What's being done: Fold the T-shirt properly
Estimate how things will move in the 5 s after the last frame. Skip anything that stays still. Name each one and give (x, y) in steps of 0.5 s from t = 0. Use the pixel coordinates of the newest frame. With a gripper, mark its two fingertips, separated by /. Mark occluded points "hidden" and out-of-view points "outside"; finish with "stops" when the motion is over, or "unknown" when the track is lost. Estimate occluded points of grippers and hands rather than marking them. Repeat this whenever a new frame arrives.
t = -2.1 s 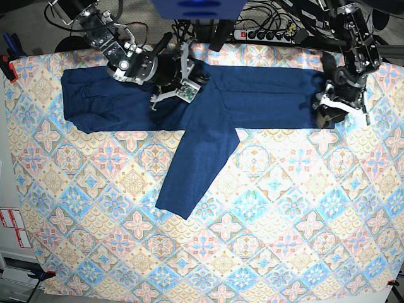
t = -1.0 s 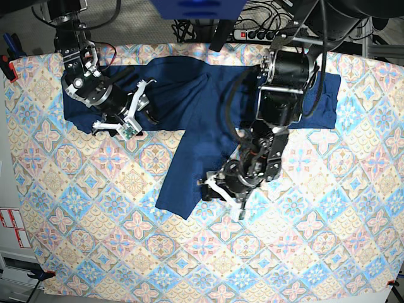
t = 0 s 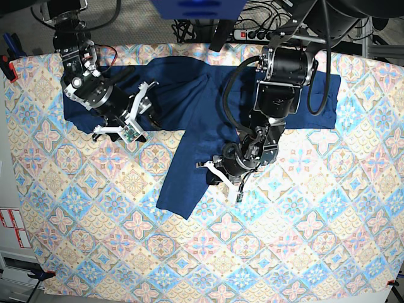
navy blue long-sleeved T-shirt: (198, 110) (202, 107) (202, 101) (199, 98) stops
robot's left gripper: (204, 174)/(203, 174) (227, 171)/(227, 171) (244, 153)/(243, 153) (284, 122)/(284, 122) (322, 107)/(322, 107) (321, 96)/(318, 96) (354, 94)/(337, 93) (356, 104)/(342, 103) (345, 101)/(333, 101) (322, 101)/(310, 100) (305, 96)/(293, 92)

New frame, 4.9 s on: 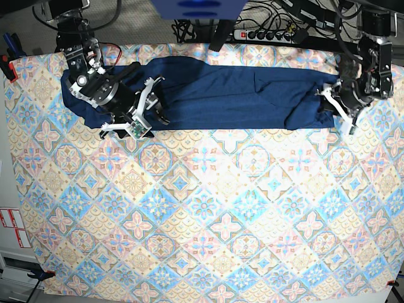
navy blue long-sleeved T-shirt: (199, 97) (196, 96) (209, 98) (201, 98) (193, 98) (187, 98) stops
robot's left gripper: (312, 99)/(300, 97) (303, 92)/(301, 91) (338, 106)/(336, 106) (323, 116)/(321, 116) (278, 115)/(276, 115) (245, 109)/(244, 109) (219, 106)/(214, 104) (260, 100)/(245, 93) (260, 87)/(246, 79) (258, 110)/(242, 100) (300, 110)/(283, 104)
robot's right gripper: (161, 117)/(149, 128) (161, 116)/(148, 127) (160, 117)/(148, 128) (160, 116)/(147, 127) (154, 121)/(141, 131) (134, 125)/(120, 135) (127, 126)/(114, 135) (124, 128)/(110, 137) (120, 119)/(107, 127) (92, 100)/(75, 105) (104, 96)/(89, 96)

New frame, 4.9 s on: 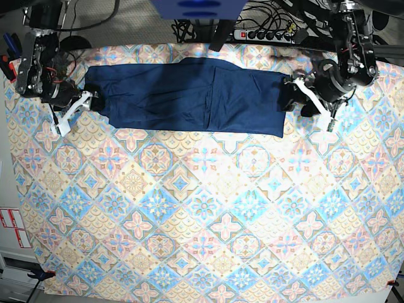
navy blue long-sleeved T-shirt: (187, 97) (187, 97) (192, 97) (193, 97) (180, 102) (172, 107) (179, 106) (187, 106) stops
robot's left gripper: (297, 110)/(280, 103) (299, 108)/(282, 102) (299, 108)/(282, 102) (299, 108)/(282, 102) (292, 107)/(275, 102) (288, 107)/(272, 102) (289, 111)/(272, 106) (288, 109)/(272, 104) (289, 109)/(272, 104) (289, 111)/(273, 107) (287, 106)/(271, 103)
robot's right gripper: (103, 98)/(87, 98) (110, 94)/(95, 93) (135, 88)/(121, 88) (131, 85)/(126, 85) (113, 99)/(112, 98) (83, 132)/(83, 131) (134, 121)/(133, 122) (187, 111)/(186, 111) (209, 105)/(207, 107) (215, 102)/(212, 107) (181, 136)/(173, 142)

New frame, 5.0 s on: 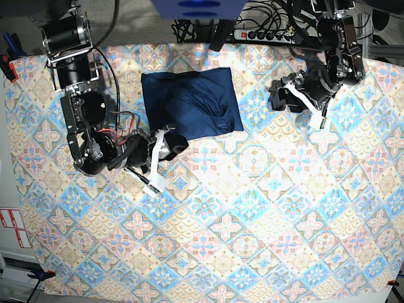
robot's left gripper: (287, 106)/(271, 103) (250, 125)/(235, 113) (245, 122)/(232, 105) (243, 121)/(242, 119) (262, 144)/(262, 144) (262, 147)/(262, 147) (262, 147)/(262, 147) (295, 169)/(295, 169) (294, 152)/(294, 152) (293, 147)/(293, 147) (259, 124)/(259, 124)
robot's right gripper: (181, 136)/(173, 142) (146, 114)/(138, 120) (129, 106)/(121, 112) (132, 104)/(123, 110) (167, 91)/(162, 97) (162, 97)/(158, 101) (191, 76)/(188, 83) (173, 116)/(168, 122) (187, 83)/(185, 87) (214, 92)/(212, 97) (188, 131)/(185, 136)

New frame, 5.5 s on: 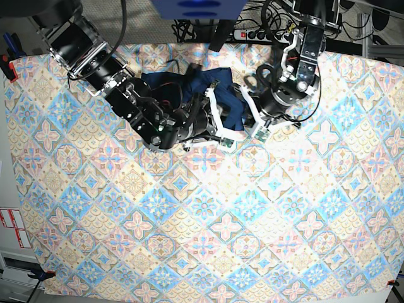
navy blue long-sleeved T-shirt: (191, 105) (193, 105) (194, 104) (192, 105) (193, 104) (188, 99) (184, 98) (185, 98) (183, 100) (185, 113) (187, 131)
robot's left gripper: (247, 120)/(247, 120) (280, 133)/(280, 133) (245, 110)/(245, 110) (224, 90)/(224, 90) (237, 107)/(237, 107) (232, 121)/(232, 121) (215, 97)/(215, 97) (189, 75)/(189, 75) (196, 77)/(196, 77) (212, 104)/(212, 104) (215, 126)/(215, 126)
robot's right gripper: (217, 103)/(214, 108) (226, 110)/(223, 114) (186, 153)/(182, 156) (176, 139)/(176, 139) (166, 133)/(166, 133) (153, 125)/(153, 125) (138, 139)/(138, 139) (132, 144)/(132, 145) (138, 142)/(137, 142) (134, 131)/(134, 131) (134, 118)/(134, 118)

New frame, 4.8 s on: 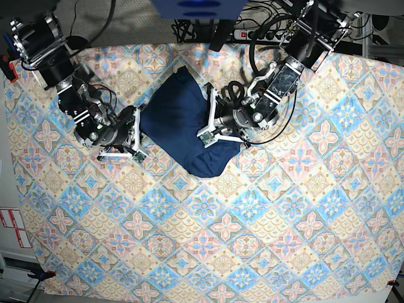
navy blue long-sleeved T-shirt: (189, 124) (186, 141) (187, 146) (187, 146) (187, 146) (187, 146) (187, 146) (186, 148) (176, 157) stops
robot's left gripper: (215, 117)/(215, 117) (214, 141)/(214, 141) (221, 159)/(221, 159) (214, 166)/(214, 166) (299, 147)/(299, 147) (310, 133)/(310, 133) (303, 132)/(303, 132) (301, 132)/(301, 132) (300, 132)/(300, 132) (301, 140)/(301, 140) (293, 141)/(293, 141)
robot's right gripper: (135, 124)/(135, 125) (122, 115)/(122, 115) (129, 119)/(129, 119) (134, 124)/(134, 124) (207, 128)/(207, 128) (238, 141)/(238, 141) (223, 154)/(223, 154) (218, 156)/(218, 156) (197, 177)/(197, 177) (211, 147)/(211, 147) (205, 127)/(205, 127)

